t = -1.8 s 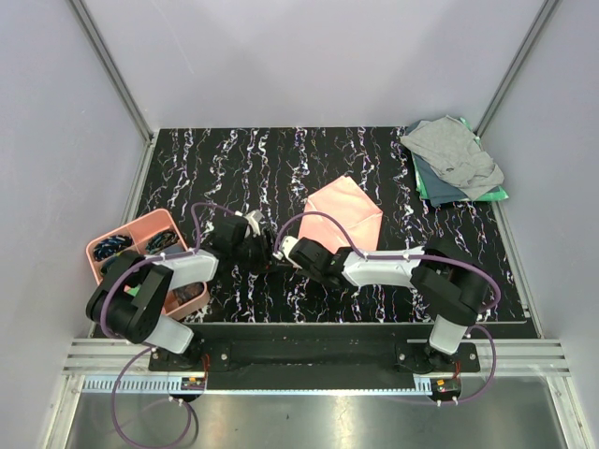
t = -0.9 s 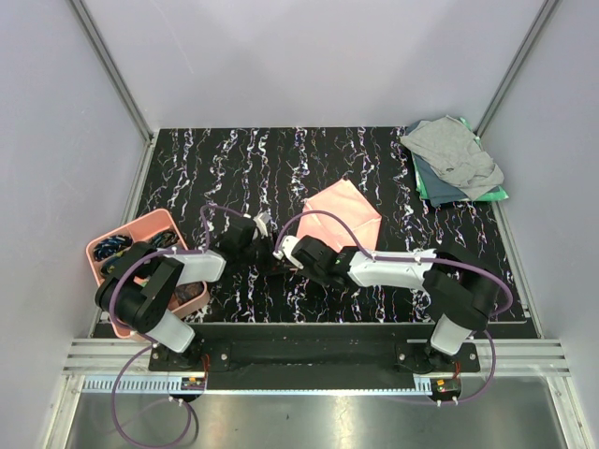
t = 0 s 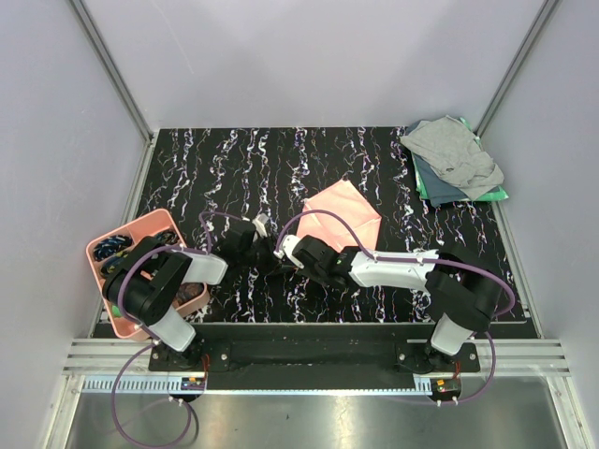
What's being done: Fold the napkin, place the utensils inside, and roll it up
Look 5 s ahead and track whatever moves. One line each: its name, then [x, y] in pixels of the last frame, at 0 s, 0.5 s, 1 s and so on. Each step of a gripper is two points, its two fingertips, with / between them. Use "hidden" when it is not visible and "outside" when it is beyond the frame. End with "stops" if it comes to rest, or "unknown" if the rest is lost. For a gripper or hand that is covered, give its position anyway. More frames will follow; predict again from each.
pink napkin: [337, 228] [337, 228] [336, 229] [334, 232] [331, 236] stops
robot's left gripper: [297, 266]/[299, 264] [299, 263]/[299, 263] [298, 259]/[298, 259] [296, 257]/[296, 257] [287, 260]/[296, 252] [272, 255]/[286, 247] [268, 256]/[281, 252] [274, 252]/[288, 253] [284, 253]/[300, 258] [292, 253]/[302, 257] [296, 257]/[296, 257]
robot's right gripper: [321, 269]/[321, 269] [310, 277]/[320, 258] [302, 270]/[314, 253] [314, 267]/[321, 258] [316, 268]/[316, 268] [310, 267]/[310, 267] [307, 271]/[307, 271] stops

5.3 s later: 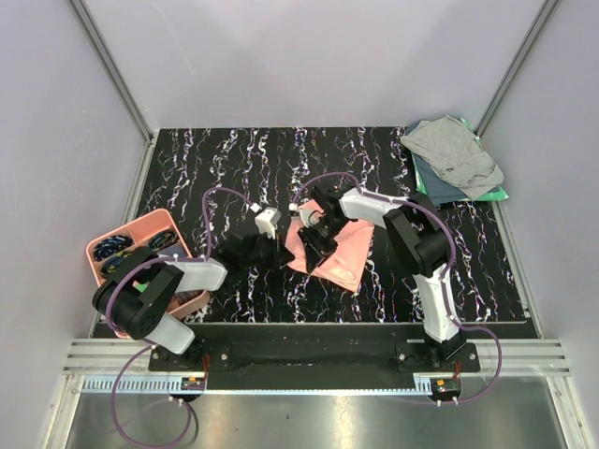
pink napkin: [329, 239] [327, 238] [327, 238] [326, 238] [324, 240] [323, 244] [322, 249] stops
robot's left gripper: [294, 256]/[294, 256] [291, 255]/[291, 255] [289, 254]/[289, 254] [288, 254]/[288, 254] [287, 253]/[287, 253] [285, 252]/[285, 252] [284, 254]/[284, 254] [279, 247]/[289, 244] [269, 253]/[285, 250] [275, 252]/[284, 250] [280, 253]/[280, 253]
robot's right gripper: [309, 271]/[312, 269] [321, 267]/[333, 256] [321, 276]/[332, 260] [320, 280]/[329, 265] [323, 277]/[324, 275] [313, 289]/[313, 289] stops

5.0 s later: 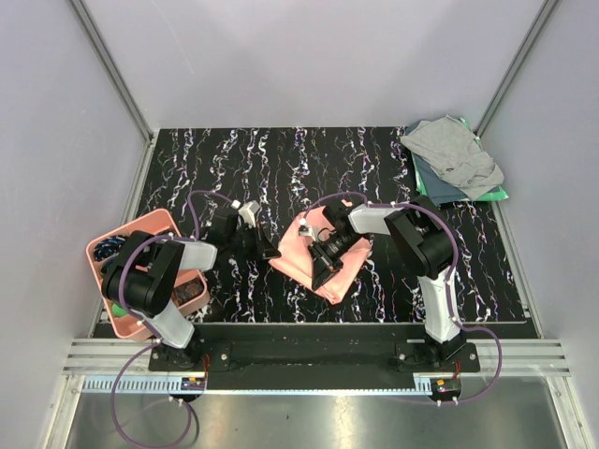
robot's right gripper: [313, 289]/[313, 289] [314, 278]/[321, 275] [316, 296]/[330, 284] [324, 300]/[330, 295] [323, 296]/[323, 295] [324, 299]/[324, 299] [321, 286]/[333, 283] [277, 283]/[287, 270] [278, 279]/[284, 269] [284, 279]/[291, 267] [286, 278]/[288, 275]

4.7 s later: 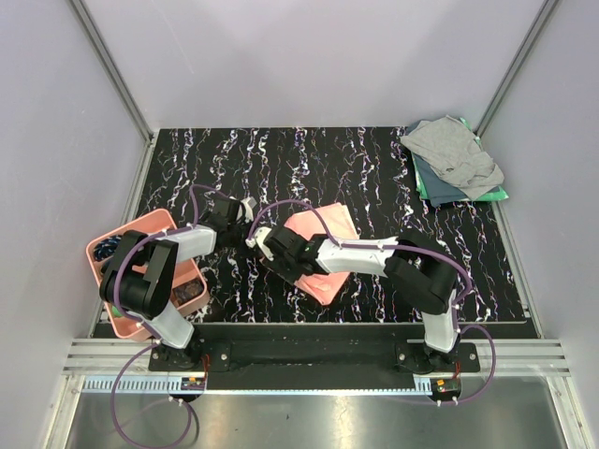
pink napkin: [314, 254] [314, 263] stops
robot's left gripper: [272, 254]/[272, 254] [262, 250]/[275, 245] [261, 262]/[276, 256] [266, 271]/[277, 265] [273, 274]/[274, 273] [273, 277]/[273, 277] [271, 277]/[271, 277] [271, 277]/[271, 277] [272, 274]/[272, 273] [263, 270]/[276, 263] [262, 278]/[275, 271]
robot's right gripper: [285, 276]/[289, 270] [285, 284]/[287, 282] [290, 294]/[291, 292] [292, 295]/[294, 294] [291, 296]/[292, 295] [293, 289]/[301, 282] [286, 309]/[293, 291] [291, 301]/[296, 284] [291, 295]/[292, 292] stops

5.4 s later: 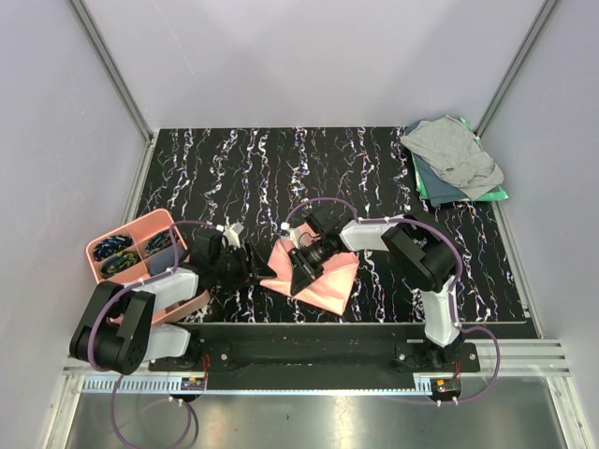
robot's right gripper: [292, 294]/[293, 293] [292, 295]/[294, 293] [288, 290]/[296, 276] [292, 304]/[297, 287] [291, 298]/[294, 288] [290, 296]/[290, 295] stops

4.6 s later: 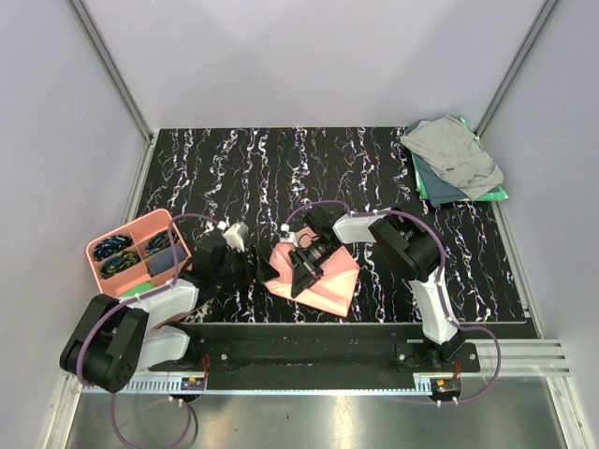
robot's left gripper: [263, 274]/[278, 273] [267, 275]/[278, 275] [271, 275]/[275, 275] [272, 279]/[272, 279] [274, 277]/[274, 277] [274, 278]/[274, 278] [274, 278]/[274, 278] [270, 277]/[274, 276] [254, 274]/[272, 269] [258, 274]/[274, 271] [266, 273]/[277, 271]
robot's right gripper: [293, 296]/[293, 296] [293, 295]/[293, 295] [294, 294]/[294, 294] [292, 292]/[295, 292] [299, 280]/[308, 274] [300, 300]/[308, 282] [296, 295]/[302, 278] [291, 290]/[293, 285] [293, 292]/[294, 289] [292, 294]/[293, 293] [294, 295]/[295, 295]

